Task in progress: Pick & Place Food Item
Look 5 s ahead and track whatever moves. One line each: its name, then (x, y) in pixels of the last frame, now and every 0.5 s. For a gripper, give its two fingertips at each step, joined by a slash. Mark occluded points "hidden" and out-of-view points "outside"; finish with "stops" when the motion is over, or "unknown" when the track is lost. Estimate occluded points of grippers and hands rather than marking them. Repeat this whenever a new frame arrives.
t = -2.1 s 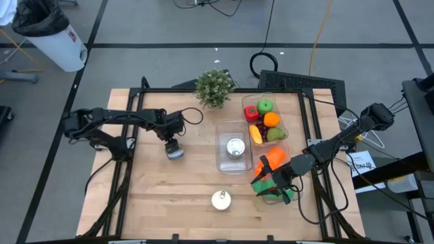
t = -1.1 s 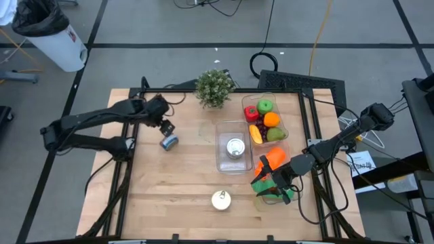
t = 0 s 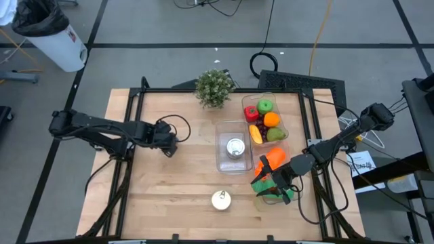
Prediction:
blue-labelled tin can: (170, 139) (171, 138) (173, 138) (175, 137) (183, 137) (202, 139) (220, 139) (226, 141) (225, 142) (224, 142) (225, 145)
robot's left gripper: (160, 136)/(169, 143) (157, 138)/(168, 147) (162, 139)/(173, 148) (169, 138)/(176, 144) (176, 138)/(181, 144) (198, 135)/(200, 143) (218, 139)/(218, 146) (227, 142)/(226, 148) (222, 141)/(221, 146) stops
robot's right gripper: (256, 195)/(251, 185) (256, 195)/(251, 185) (256, 195)/(251, 185) (256, 195)/(251, 185) (256, 195)/(251, 185) (253, 189)/(248, 179) (249, 182)/(245, 172) (249, 182)/(245, 172) (241, 155)/(242, 144) (239, 143)/(239, 134) (227, 142)/(226, 137)

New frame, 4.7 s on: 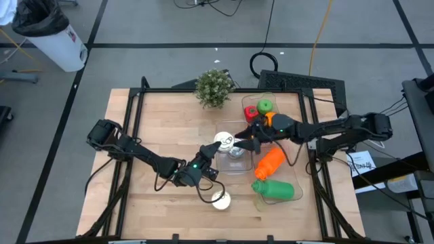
blue-labelled tin can: (224, 142) (226, 147) (229, 153) (235, 161) stops
robot's left gripper: (220, 143)/(219, 146) (220, 143)/(219, 146) (225, 154)/(229, 168) (223, 148)/(226, 163) (222, 164)/(221, 180) (217, 176)/(218, 189) (212, 179)/(215, 191) (213, 179)/(216, 190) (212, 178)/(215, 189) (205, 176)/(210, 186) (212, 181)/(217, 192)
robot's right gripper: (235, 143)/(235, 136) (225, 144)/(224, 140) (228, 134)/(227, 133) (231, 133)/(230, 133) (236, 173)/(232, 165) (245, 196)/(237, 183) stops

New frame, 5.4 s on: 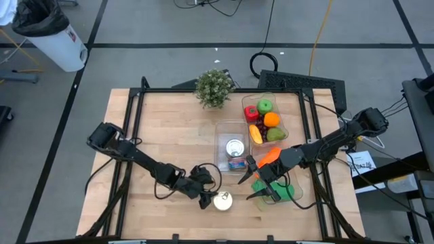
tin can with pale pull-tab lid: (222, 201) (216, 196) (210, 190) (206, 186) (210, 186) hidden hidden hidden hidden (226, 136) (229, 131)
robot's left gripper: (215, 182)/(219, 193) (208, 179)/(213, 189) (179, 166)/(187, 175) (196, 185)/(202, 196) (206, 182)/(213, 194) (203, 175)/(210, 185) (203, 168)/(212, 176) (196, 167)/(201, 172) (199, 153)/(203, 160) (220, 132)/(221, 140) (224, 130)/(223, 137)
robot's right gripper: (246, 198)/(238, 185) (246, 198)/(238, 185) (246, 198)/(238, 185) (246, 198)/(238, 185) (245, 196)/(237, 183) (245, 197)/(238, 184) (245, 197)/(238, 184) (245, 197)/(238, 184) (245, 197)/(238, 184) (250, 190)/(243, 176) (251, 189)/(245, 176)

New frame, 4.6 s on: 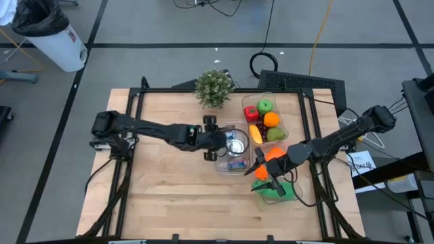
blue-labelled tin can: (237, 164) (238, 161) (243, 153) stops
robot's left gripper: (222, 130)/(222, 138) (224, 130)/(224, 137) (224, 123)/(225, 139) (223, 137)/(223, 151) (188, 124)/(190, 137) (176, 130)/(178, 142) (172, 129)/(173, 142) stops
robot's right gripper: (251, 189)/(244, 176) (251, 189)/(245, 176) (251, 189)/(245, 176) (251, 187)/(245, 174) (272, 175)/(266, 162) (271, 156)/(270, 143) (286, 150)/(284, 137) (282, 161)/(278, 149) (284, 171)/(278, 159) stops

